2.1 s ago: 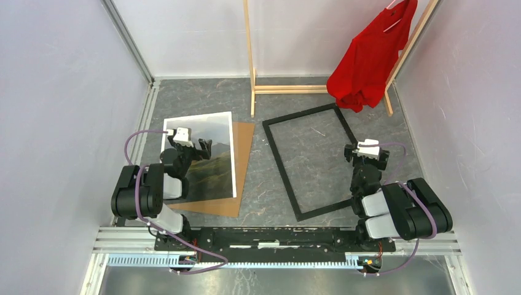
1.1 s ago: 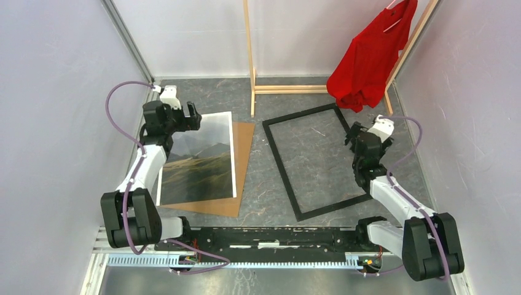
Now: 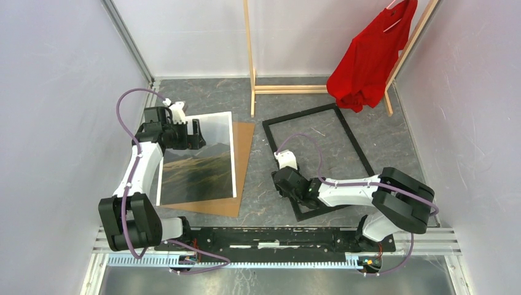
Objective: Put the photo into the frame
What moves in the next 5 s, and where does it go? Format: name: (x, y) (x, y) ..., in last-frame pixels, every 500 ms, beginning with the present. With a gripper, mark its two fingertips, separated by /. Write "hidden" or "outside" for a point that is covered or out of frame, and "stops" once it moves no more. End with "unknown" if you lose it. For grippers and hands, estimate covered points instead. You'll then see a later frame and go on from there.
black and wood picture frame: (318, 157) (312, 157) (294, 154) (276, 153) (269, 155) (277, 149) (288, 144) (307, 139) (308, 144) (298, 153) (299, 164)
robot's left gripper: (185, 142)/(204, 143) (197, 148)/(216, 150) (206, 147)/(224, 151) (212, 127)/(231, 133) (226, 116)/(245, 123) (243, 108)/(263, 116) (258, 102)/(277, 110) (242, 107)/(262, 113) (228, 138)/(247, 147) (228, 142)/(245, 154) (231, 146)/(247, 160)
robot's right gripper: (279, 185)/(291, 180) (281, 184)/(284, 183) (262, 166)/(266, 166) (250, 158)/(253, 159) (248, 147)/(256, 151) (258, 130)/(272, 132) (277, 131)/(287, 130) (318, 121)/(325, 122) (329, 132)/(334, 134) (333, 155)/(339, 156) (339, 170)/(344, 171)

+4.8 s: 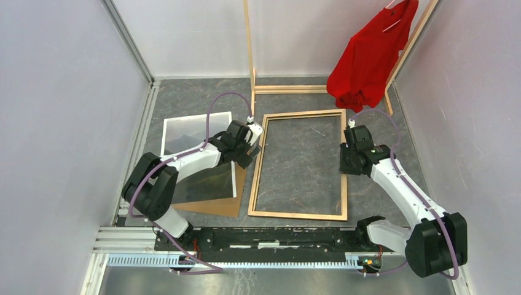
robot's left gripper: (230, 146)/(246, 159) (235, 148)/(250, 164) (233, 151)/(247, 167) (211, 128)/(229, 142) (136, 145)/(159, 147) (121, 159)/(145, 160) (121, 158)/(144, 159) (121, 160)/(144, 161) (122, 159)/(145, 160) (121, 157)/(144, 157) (122, 155)/(145, 155)
robot's right gripper: (340, 171)/(345, 171) (336, 175)/(341, 175) (331, 166)/(342, 165) (316, 152)/(339, 151) (234, 149)/(253, 143) (228, 162)/(248, 159) (228, 161)/(248, 159) (225, 161)/(244, 159) (228, 148)/(246, 147) (219, 140)/(237, 139) (222, 124)/(239, 124)

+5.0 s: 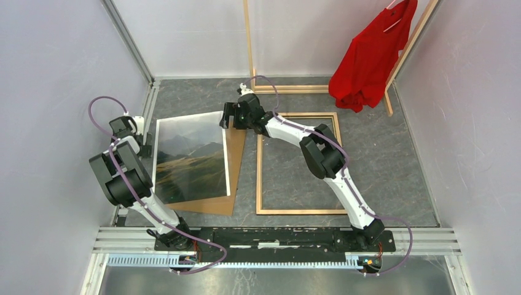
landscape photo: (190, 156) (190, 156) (190, 156) (190, 156) (190, 156) (190, 156) (190, 156) (192, 156) (199, 158) stops
clear plastic sheet: (190, 156) (190, 156) (190, 156) (190, 156) (190, 156) (190, 156) (190, 156) (192, 156) (199, 158) stops
robot's left gripper: (122, 154)/(145, 155) (126, 150)/(148, 152) (126, 149)/(149, 151) (127, 148)/(149, 150) (127, 148)/(149, 150) (130, 152)/(152, 154) (120, 158)/(142, 158) (134, 148)/(156, 150) (144, 145)/(165, 148) stops
robot's right gripper: (222, 124)/(239, 123) (220, 117)/(236, 117) (215, 116)/(229, 117) (213, 118)/(225, 119) (211, 118)/(224, 119) (224, 121)/(240, 121) (227, 138)/(245, 136) (231, 147)/(250, 145) (223, 150)/(240, 148) (224, 131)/(242, 129) (228, 122)/(246, 121)

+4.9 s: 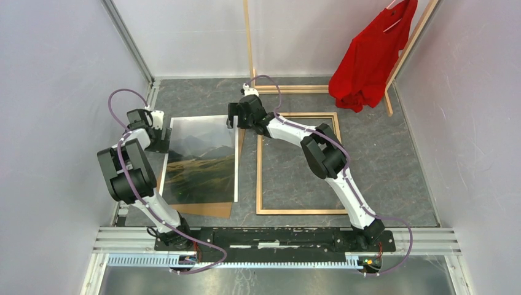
clear plastic sheet: (201, 159) (202, 159) (202, 159) (201, 160) (200, 162) (203, 163) (253, 170) (269, 171) stops
robot's left gripper: (145, 147)/(166, 150) (146, 145)/(166, 149) (146, 144)/(167, 148) (146, 143)/(166, 147) (146, 143)/(166, 147) (145, 147)/(166, 150) (148, 147)/(170, 152) (187, 138)/(205, 150) (200, 145)/(216, 159) (201, 151)/(217, 165) (204, 151)/(220, 165)
robot's right gripper: (229, 122)/(247, 121) (224, 119)/(241, 118) (224, 117)/(239, 118) (220, 115)/(232, 116) (222, 125)/(228, 127) (232, 130)/(232, 130) (297, 133)/(297, 133) (302, 142)/(320, 143) (308, 176)/(326, 180) (298, 185)/(311, 191) (291, 188)/(300, 195)

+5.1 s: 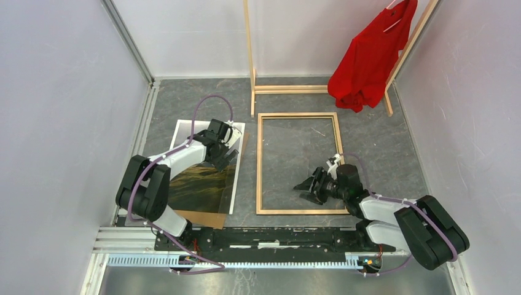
black and wood picture frame: (300, 162) (300, 162) (300, 162) (300, 162) (300, 162) (296, 168) (292, 168) stops
clear plastic sheet: (269, 171) (279, 158) (295, 160) (301, 160) (303, 160) (297, 167) (293, 166) (292, 165) (292, 166) (291, 163) (290, 158)
robot's left gripper: (204, 151)/(220, 165) (203, 151)/(219, 165) (216, 137)/(233, 150) (238, 144)/(253, 156) (249, 149)/(263, 160) (250, 154)/(259, 160) (240, 136)/(252, 145) (231, 151)/(241, 158) (233, 150)/(243, 157) (233, 151)/(243, 158) (230, 149)/(240, 155)
robot's right gripper: (293, 189)/(300, 195) (303, 170)/(303, 170) (327, 172)/(327, 172) (336, 162)/(336, 162) (335, 164)/(335, 164) (331, 180)/(331, 180) (326, 172)/(326, 172) (324, 169)/(324, 169) (325, 173)/(325, 173) (322, 168)/(322, 168) (321, 155)/(321, 155)

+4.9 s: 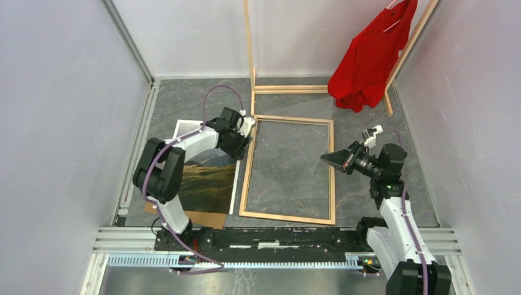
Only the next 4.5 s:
robot's left gripper: (232, 151)/(242, 157) (214, 137)/(224, 141) (211, 137)/(222, 140) (212, 139)/(222, 142) (212, 143)/(222, 146) stops
robot's right gripper: (321, 156)/(321, 156) (318, 146)/(318, 146) (308, 160)/(308, 160) (311, 174)/(311, 174) (320, 172)/(320, 172) (321, 176)/(321, 176) (322, 177)/(322, 177) (323, 178)/(323, 178) (323, 180)/(323, 180) (323, 183)/(323, 183)

